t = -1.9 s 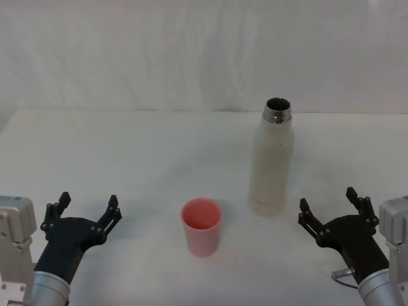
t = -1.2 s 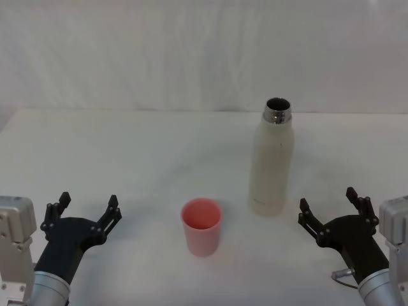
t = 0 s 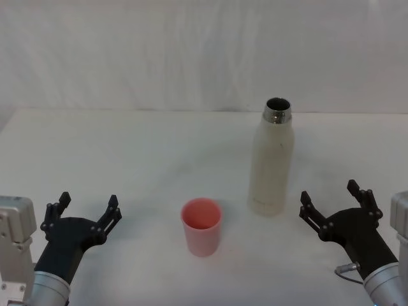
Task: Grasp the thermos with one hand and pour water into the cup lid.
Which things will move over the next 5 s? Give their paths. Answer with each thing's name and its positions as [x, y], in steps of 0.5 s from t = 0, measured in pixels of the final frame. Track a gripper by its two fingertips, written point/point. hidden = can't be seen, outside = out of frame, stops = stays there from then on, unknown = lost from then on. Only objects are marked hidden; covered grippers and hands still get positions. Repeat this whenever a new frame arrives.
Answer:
robot's right gripper: [307, 194]/[351, 185] [293, 195]/[335, 182] [284, 188]/[324, 175] [277, 181]/[315, 169] [270, 177]/[306, 165] [266, 172]/[303, 160] [258, 168]/[295, 156] [255, 163]/[292, 151] [252, 160]/[289, 149] [252, 158]/[288, 146] [252, 157]/[288, 145]

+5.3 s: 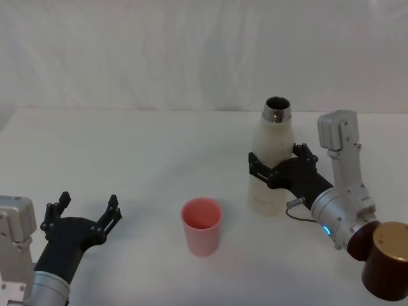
cream thermos with steel neck: [272, 159] [277, 158] [282, 156] [289, 157] [295, 162] [285, 169] [279, 175] [277, 179] [275, 180] stops
robot's right gripper: [252, 157]/[288, 145] [253, 157]/[288, 146] [257, 156]/[293, 144] [272, 152]/[309, 134] [271, 166]/[304, 137] [260, 181]/[285, 146] [256, 191]/[274, 154] [257, 198]/[271, 160] [258, 201]/[267, 163] [259, 202]/[266, 164] [258, 201]/[262, 163]

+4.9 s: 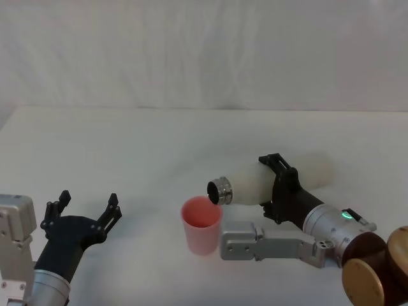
cream thermos with steel neck: [274, 180] [273, 180] [275, 177] [276, 175] [277, 174] [276, 174] [276, 174] [275, 175] [274, 174] [274, 172] [274, 166]
robot's right gripper: [259, 201]/[263, 163] [258, 200]/[261, 163] [262, 198]/[262, 161] [263, 196]/[263, 159] [263, 196]/[263, 158] [263, 195]/[264, 158] [262, 196]/[263, 159] [262, 197]/[262, 160] [262, 197]/[261, 159] [259, 193]/[263, 155] [265, 180]/[282, 142]

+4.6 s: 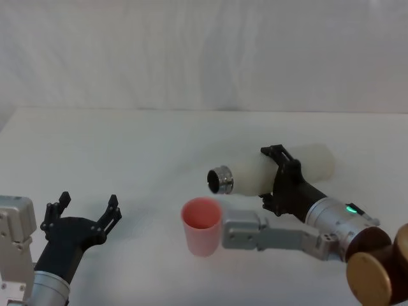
cream thermos with steel neck: [273, 172] [274, 164] [275, 157] [276, 149] [269, 150] [262, 151] [257, 153] stops
robot's right gripper: [258, 192]/[265, 153] [267, 177]/[287, 140] [274, 152]/[309, 124] [254, 150]/[290, 130] [243, 150]/[278, 136] [241, 149]/[275, 137] [238, 151]/[272, 139] [237, 153]/[271, 140] [238, 156]/[271, 143] stops

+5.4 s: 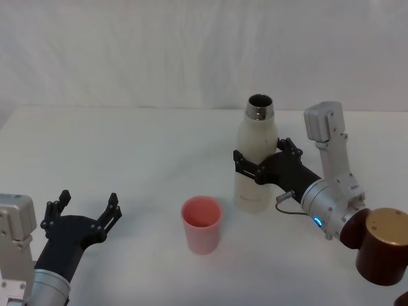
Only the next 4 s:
robot's right gripper: [237, 156]/[271, 143] [239, 157]/[274, 144] [245, 159]/[280, 146] [249, 163]/[285, 149] [257, 167]/[294, 153] [256, 190]/[293, 172] [248, 207]/[284, 190] stops

